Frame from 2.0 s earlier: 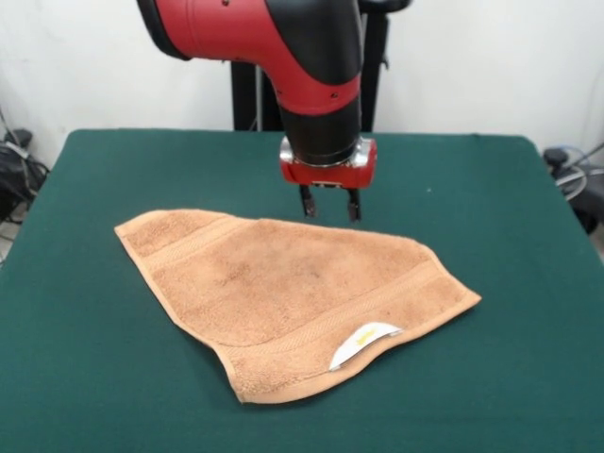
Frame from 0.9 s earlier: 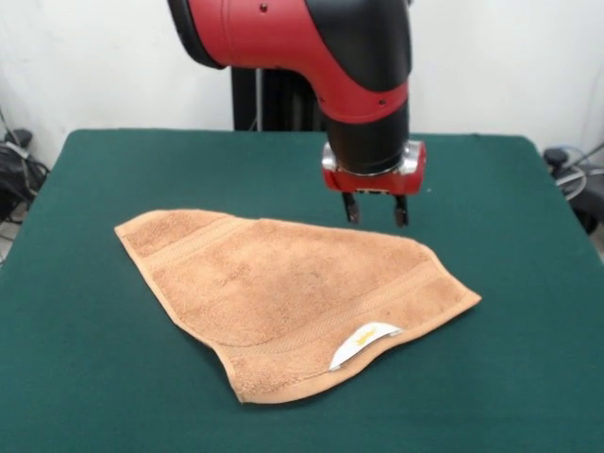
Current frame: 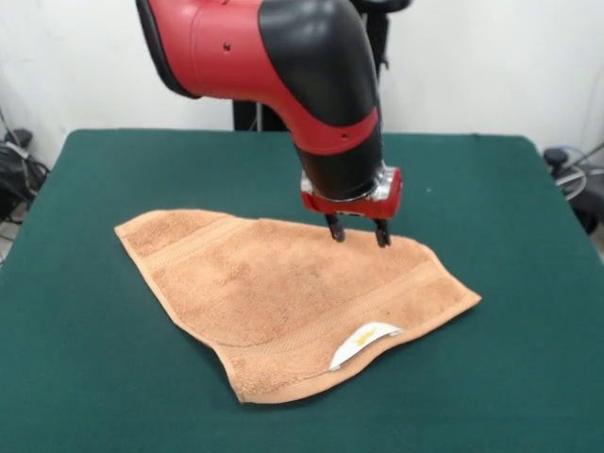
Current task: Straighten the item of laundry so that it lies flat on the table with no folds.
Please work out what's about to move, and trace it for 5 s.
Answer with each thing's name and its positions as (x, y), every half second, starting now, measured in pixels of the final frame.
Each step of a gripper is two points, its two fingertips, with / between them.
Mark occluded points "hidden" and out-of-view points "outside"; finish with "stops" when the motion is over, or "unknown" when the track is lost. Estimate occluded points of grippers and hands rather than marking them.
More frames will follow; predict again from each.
gripper: (384, 240)/(350, 238) (384, 256)/(350, 254) (380, 255)/(344, 253) (356, 272)/(317, 270) (293, 313)/(254, 307) (285, 325)/(247, 319) (295, 324)/(260, 319) (302, 314)/(267, 309) (301, 314)/(265, 309) (295, 320)/(260, 314) (297, 320)/(261, 314)

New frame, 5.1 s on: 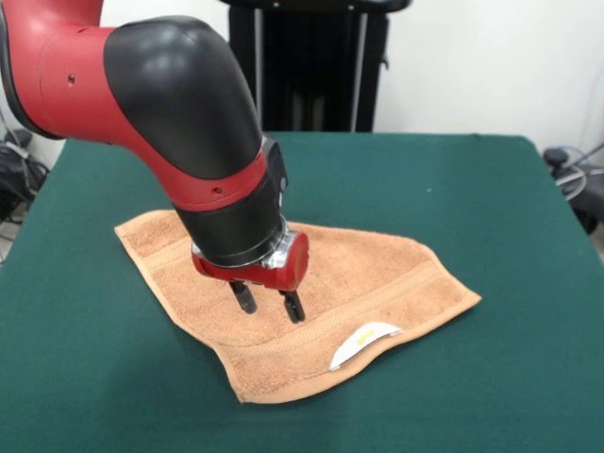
gripper: (298, 320)/(262, 315) (306, 324)/(273, 319) (312, 326)/(279, 321) (310, 324)/(278, 319) (309, 326)/(276, 321) (308, 326)/(275, 320) (303, 322)/(270, 317) (290, 326)/(257, 321) (279, 341)/(248, 335) stops

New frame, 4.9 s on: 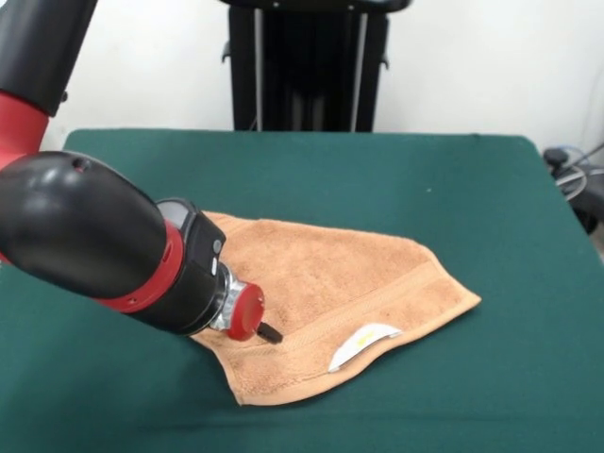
gripper: (276, 341)/(246, 335) (269, 345)/(239, 339) (266, 346)/(236, 341) (261, 347)/(230, 341) (255, 339)/(223, 334) (245, 331)/(212, 326) (254, 343)/(222, 338) (275, 348)/(245, 344) (283, 341)/(254, 338) (289, 338)/(260, 335) (278, 343)/(248, 340)

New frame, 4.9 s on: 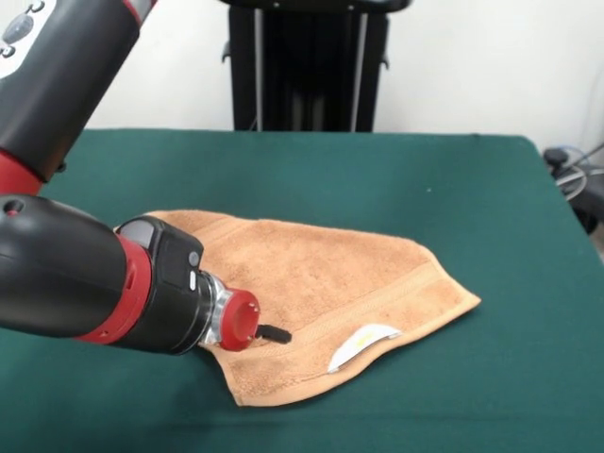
orange towel: (289, 294) (289, 294) (288, 295) (287, 297) (286, 298) (286, 298) (286, 297) (287, 295) (288, 295) (288, 301) (288, 312)
gripper: (282, 342)/(253, 339) (259, 348)/(229, 344) (257, 360)/(226, 356) (246, 374)/(214, 369) (227, 390)/(194, 385) (233, 395)/(202, 391) (277, 379)/(248, 380) (307, 368)/(279, 370) (304, 372)/(292, 372) (296, 389)/(296, 389) (292, 404)/(292, 404)

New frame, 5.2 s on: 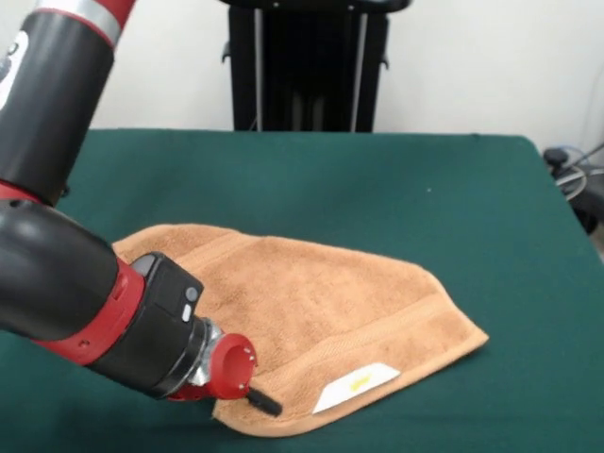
orange towel: (288, 317) (286, 330) (285, 334) (282, 352) (274, 361) (257, 361) (241, 355) (234, 351) (201, 345) (160, 338) (131, 333)
gripper: (275, 419)/(275, 419) (256, 426)/(256, 426) (254, 430)/(254, 430) outside outside (164, 440)/(164, 440) (134, 428)/(134, 428) (122, 419)/(122, 419) (66, 402)/(66, 402) (17, 382)/(17, 382) outside

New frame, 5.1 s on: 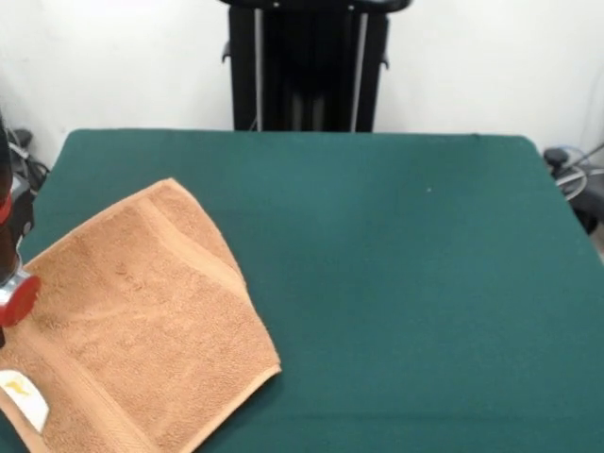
orange towel: (126, 332) (125, 326) (124, 322) (119, 318) (108, 313) (94, 308) (92, 292) (97, 279) (101, 272) (101, 269) (96, 263)
gripper: outside (3, 325)/(3, 325) (7, 314)/(7, 314) (2, 306)/(2, 306) outside outside outside (11, 216)/(11, 216) (17, 203)/(17, 203) (19, 197)/(19, 197) (10, 185)/(10, 185)

